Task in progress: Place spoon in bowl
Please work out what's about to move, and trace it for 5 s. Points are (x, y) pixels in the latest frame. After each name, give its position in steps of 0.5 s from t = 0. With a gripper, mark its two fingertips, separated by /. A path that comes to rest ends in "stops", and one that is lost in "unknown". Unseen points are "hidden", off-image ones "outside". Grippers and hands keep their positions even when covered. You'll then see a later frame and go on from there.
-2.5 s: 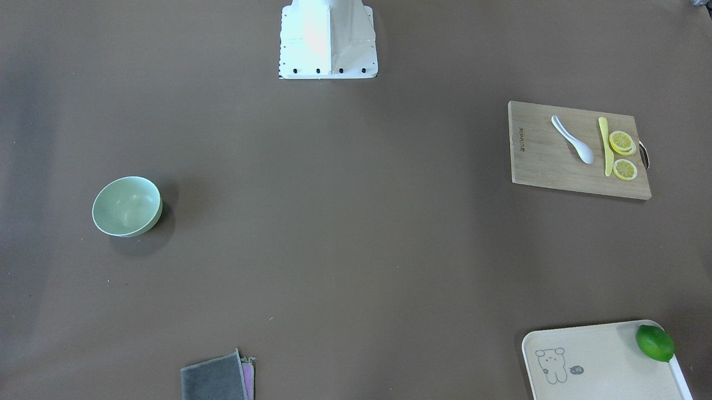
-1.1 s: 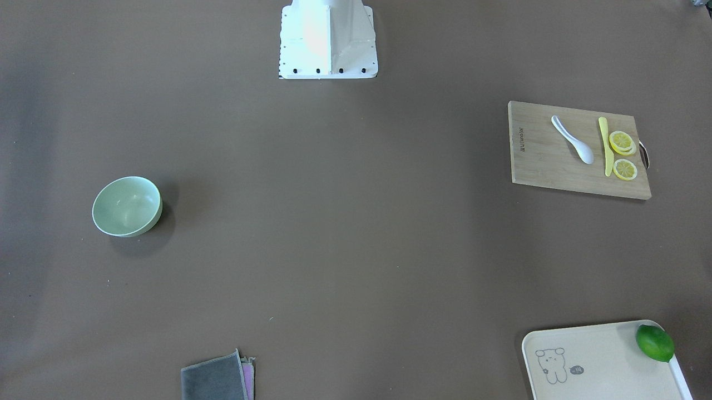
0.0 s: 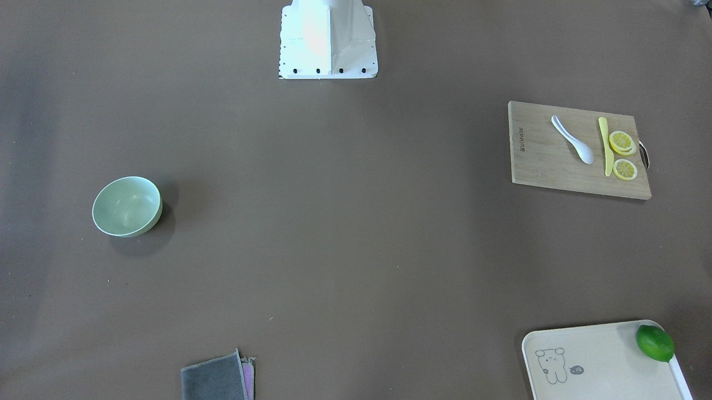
light green bowl: (127, 207) (127, 207) (127, 207) (127, 207) (127, 207) (127, 207) (127, 207) (127, 207) (127, 207) (127, 207) (146, 204)
robot's left gripper: outside outside outside outside outside outside/(704, 193) outside/(705, 195) outside/(705, 195) outside/(702, 195) outside/(695, 197) outside/(682, 203)
robot's right gripper: outside outside outside outside outside outside (39, 198)/outside (99, 205)/(56, 219) (116, 211)/(76, 223) (114, 214)/(93, 221) (113, 214)/(112, 214)

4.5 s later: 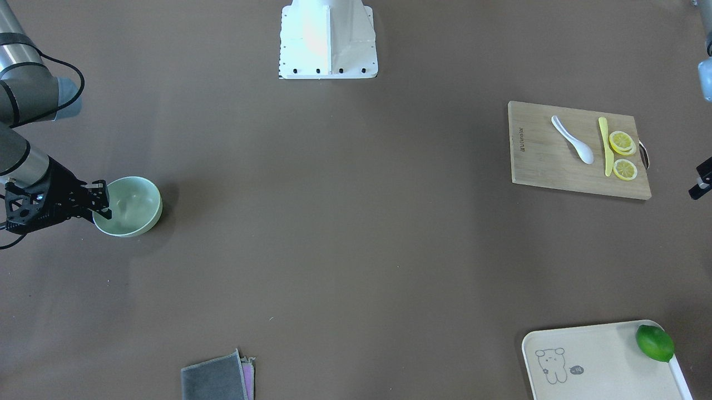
light green bowl: (127, 207) (147, 203) (208, 200) (293, 198) (324, 196) (333, 196) stops
robot's left gripper: outside/(694, 197) outside/(681, 203) outside/(678, 204) (708, 221)/(663, 208) (700, 223)/(655, 209) (674, 224)/(631, 209) (620, 217)/(581, 205) (618, 176)/(582, 171) (637, 148)/(604, 151) (609, 140)/(578, 149) (586, 136)/(557, 145)
robot's right gripper: (113, 215)/(95, 220) (115, 213)/(113, 214) (183, 216)/(181, 216) (271, 209)/(269, 209) (305, 202)/(303, 202) (309, 202)/(307, 203) (305, 217)/(271, 223) (230, 244)/(184, 255) (180, 259)/(132, 271) (158, 254)/(111, 262) (141, 254)/(94, 259)

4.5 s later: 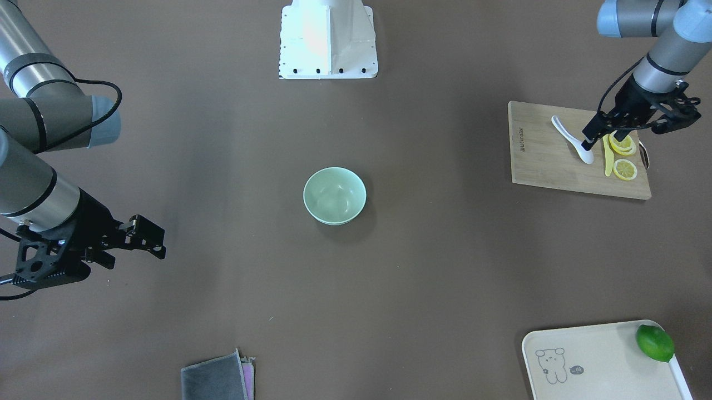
robot's left gripper: (607, 140)/(577, 149) (584, 135)/(555, 145) (575, 126)/(547, 136) (575, 120)/(549, 129) (570, 119)/(547, 128) (569, 121)/(550, 128) stops
robot's right gripper: (156, 253)/(110, 262) (140, 254)/(93, 259) (131, 256)/(84, 260) (128, 246)/(80, 248) (131, 244)/(82, 246) (133, 244)/(85, 246) (133, 242)/(84, 244) (134, 241)/(85, 242) (135, 240)/(86, 242) stops

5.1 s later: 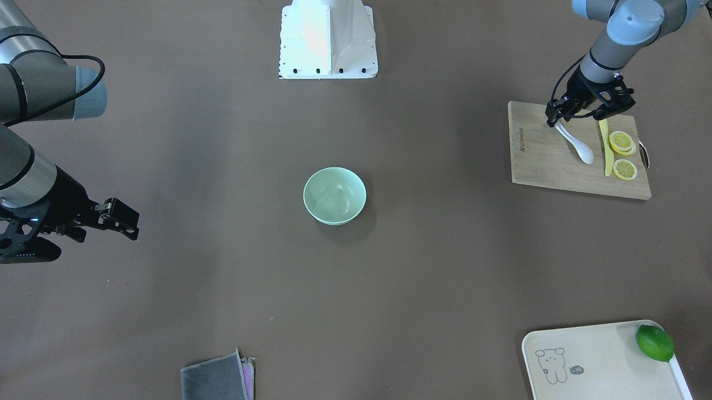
white spoon: (574, 141) (574, 142) (572, 143) (551, 153) (529, 163) (490, 170) (418, 168) (366, 164) (346, 157) (340, 162) (335, 168)
robot's left gripper: (565, 120)/(550, 126) (562, 121)/(549, 125) (558, 122)/(552, 124) (556, 121)/(550, 123) (546, 125)/(540, 126) (461, 151)/(454, 151) (389, 149)/(382, 148) (363, 133)/(356, 131) (346, 129)/(338, 127) (339, 138)/(332, 136) (336, 142)/(328, 140)
robot's right gripper: (135, 235)/(86, 238) (133, 234)/(84, 236) (135, 230)/(86, 232) (139, 219)/(89, 221) (134, 203)/(85, 207) (128, 198)/(79, 201) (125, 198)/(76, 200) stops

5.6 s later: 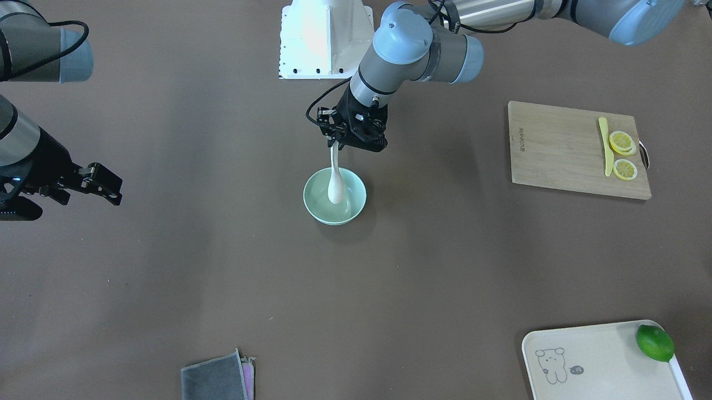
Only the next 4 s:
white spoon: (336, 177) (333, 185) stops
robot's left gripper: (338, 149)/(330, 147) (347, 152)/(316, 144) (384, 180)/(342, 169) (509, 225)/(461, 211) (677, 225)/(622, 213) outside outside outside outside
robot's right gripper: (119, 201)/(70, 200) (117, 202)/(68, 201) (88, 201)/(38, 201) (13, 191)/outside outside outside outside stops

